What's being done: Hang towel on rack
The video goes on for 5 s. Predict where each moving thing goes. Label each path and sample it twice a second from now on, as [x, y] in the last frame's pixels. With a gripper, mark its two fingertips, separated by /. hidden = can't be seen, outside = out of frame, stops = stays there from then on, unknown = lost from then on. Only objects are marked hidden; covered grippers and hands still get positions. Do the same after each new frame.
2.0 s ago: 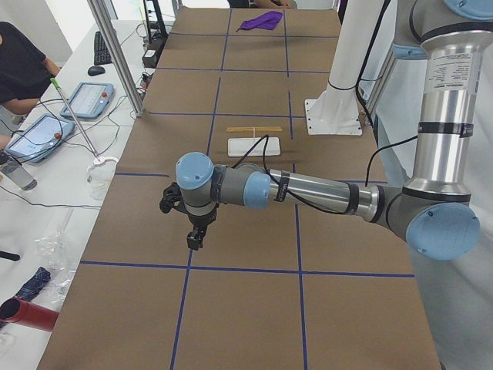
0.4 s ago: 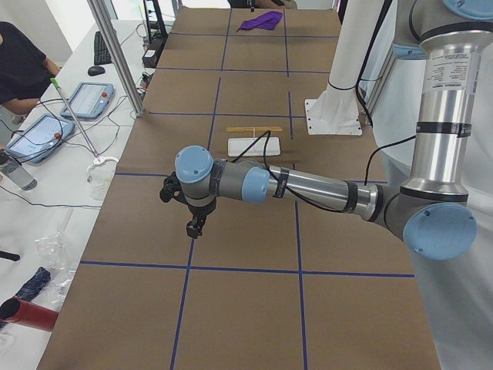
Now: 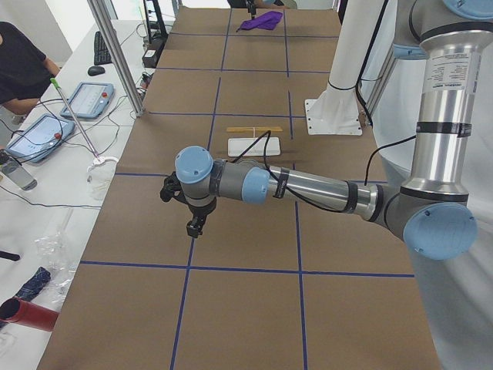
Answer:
purple towel: [262, 22] [262, 22] [262, 22] [262, 22] [261, 23] [259, 25] [255, 31] [249, 41] [248, 55] [253, 69] [258, 75]
robot's left gripper: [199, 232]/[212, 208] [199, 233]/[212, 208] [199, 233]/[212, 208] [199, 232]/[212, 208] [199, 232]/[212, 208] [199, 231]/[212, 206] [195, 227]/[208, 204] [187, 219]/[201, 195] [190, 184]/[197, 160] [206, 130]/[204, 108] [227, 92]/[220, 73]
robot's right gripper: [253, 19]/[249, 12] [252, 26]/[249, 20] [253, 28]/[250, 22] [253, 29]/[251, 23] [254, 29]/[252, 25] [250, 28]/[250, 27] [242, 24]/[242, 24] [241, 22]/[241, 22] [244, 36]/[243, 36] [252, 51]/[252, 51] [257, 60]/[257, 60]

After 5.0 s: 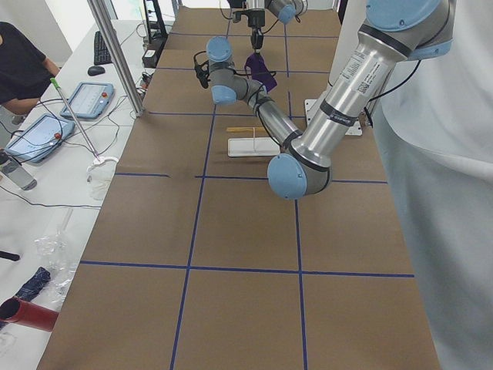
purple towel: [259, 76] [258, 78] [257, 81] [256, 85] [253, 91] [253, 100] [256, 112] hidden hidden hidden hidden
robot's left gripper: [229, 90]/[222, 72] [245, 81]/[234, 65] [252, 76]/[242, 61] [250, 73]/[245, 65] [248, 69]/[248, 68] [249, 70]/[249, 70] [248, 87]/[248, 87] [251, 119]/[251, 119] [247, 143]/[247, 142] [246, 154]/[243, 146] [237, 180]/[235, 159]
robot's right gripper: [257, 60]/[257, 60] [256, 64]/[256, 64] [256, 65]/[255, 65] [256, 64]/[256, 64] [256, 64]/[256, 64] [259, 59]/[255, 58] [252, 44]/[250, 42] [244, 30]/[246, 27] [241, 22]/[243, 18] [240, 17]/[242, 12] [238, 8]/[238, 2]

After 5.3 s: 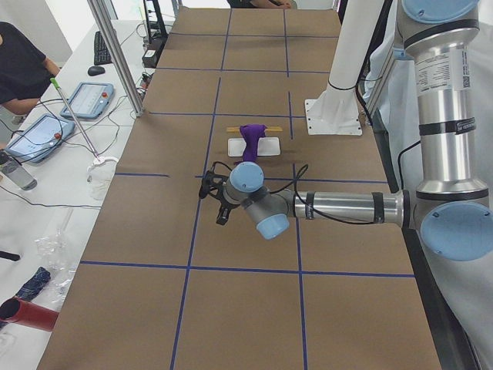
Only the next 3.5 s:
robot's left gripper: [219, 217]/[227, 195] [199, 257]/[213, 235] [202, 259]/[212, 233] [209, 266]/[218, 239] [205, 261]/[216, 235] [199, 253]/[211, 228] [202, 254]/[213, 228] [205, 250]/[214, 224]

